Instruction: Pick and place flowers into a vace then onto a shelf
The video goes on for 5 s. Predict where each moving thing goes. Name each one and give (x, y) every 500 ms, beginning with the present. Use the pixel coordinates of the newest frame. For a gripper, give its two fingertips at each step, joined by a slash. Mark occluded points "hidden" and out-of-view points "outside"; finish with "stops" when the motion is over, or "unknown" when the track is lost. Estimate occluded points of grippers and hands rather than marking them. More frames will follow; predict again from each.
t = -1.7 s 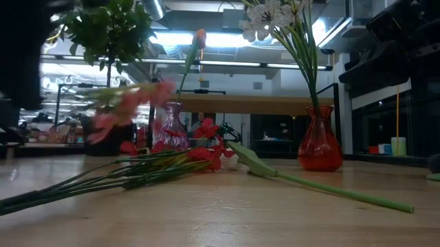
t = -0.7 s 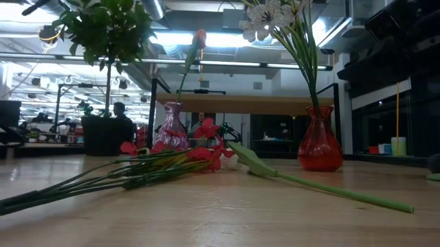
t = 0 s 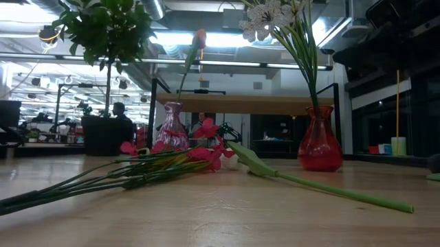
robot's right gripper: (336, 48)/(335, 48) (349, 21)/(347, 22) outside outside outside outside outside outside outside outside outside

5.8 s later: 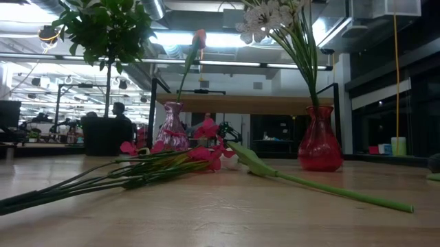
pink flower bunch: hidden hidden (338, 10) (337, 14) (328, 20) (318, 27) (309, 34) (299, 41) (285, 48) (272, 53) (271, 54)
robot's left gripper: outside outside outside outside outside outside outside outside outside outside (157, 5)/(157, 5)
robot's right gripper: outside outside outside (334, 16)/(334, 16) (325, 33)/(325, 33) (317, 47)/(317, 47) (313, 59)/(313, 61) (314, 57)/(312, 64) (324, 38)/(321, 45) (336, 10)/(332, 18) (323, 23)/(323, 23)

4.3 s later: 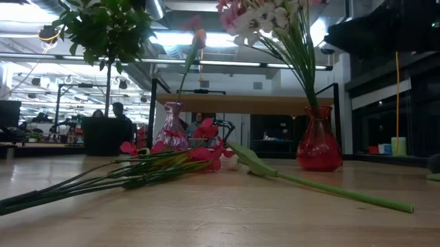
black tulip: (436, 167) (436, 167) (436, 167) (436, 167) (436, 167) (436, 167) (436, 167) (436, 167) (431, 167) (426, 168) (420, 169)
robot's left gripper: outside outside (145, 29)/(145, 29) (137, 34)/(137, 34) stops
robot's right gripper: (329, 20)/(326, 29) (328, 20)/(328, 21) (326, 39)/(326, 39) (360, 47)/(360, 47) outside outside outside outside outside outside outside

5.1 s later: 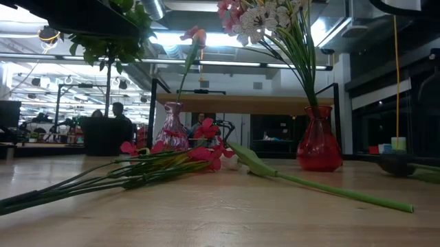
black tulip: (419, 169) (407, 134) (377, 53) (391, 9) (373, 14) (308, 21) (273, 22) (258, 20) (243, 17) stops
robot's left gripper: (136, 33)/(136, 33) (139, 25)/(139, 25) (139, 23)/(139, 23) (142, 12)/(142, 12) (141, 10)/(141, 10) outside outside outside outside outside outside

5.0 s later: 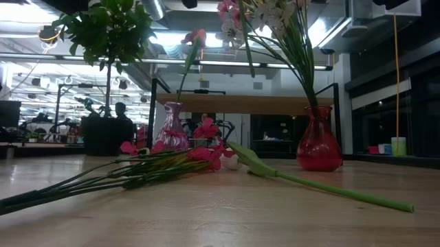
black tulip: (243, 19) (238, 18) (208, 14) (165, 15) (157, 19) (167, 24) (173, 26) (174, 27) (175, 30) (175, 38) (168, 47)
robot's left gripper: outside outside outside outside outside (173, 4)/(173, 4) (178, 12)/(178, 12) (179, 5)/(179, 5) (179, 16)/(179, 16) (180, 34)/(180, 34) (172, 50)/(172, 50)

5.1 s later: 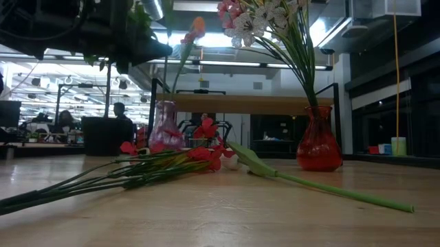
black tulip: (167, 49) (167, 57) (170, 64) (175, 68) stops
red flower bunch: (141, 169) (141, 169) (141, 169) (141, 169) (141, 169) (141, 169) (141, 169) (144, 168) (152, 167) (160, 166) (165, 165)
white tulip: (302, 180) (302, 180) (302, 180) (302, 180) (302, 180) (302, 180) (302, 180) (314, 180) (344, 182) (374, 184) (392, 185)
robot's left gripper: (172, 51)/(172, 51) (173, 62)/(174, 61) (170, 70)/(173, 67) (155, 57)/(157, 52) (140, 45)/(139, 39) (136, 59)/(135, 53) (130, 75)/(131, 69) (129, 115)/(134, 113) (116, 157)/(121, 160) (108, 187)/(110, 190) (81, 143)/(81, 144)

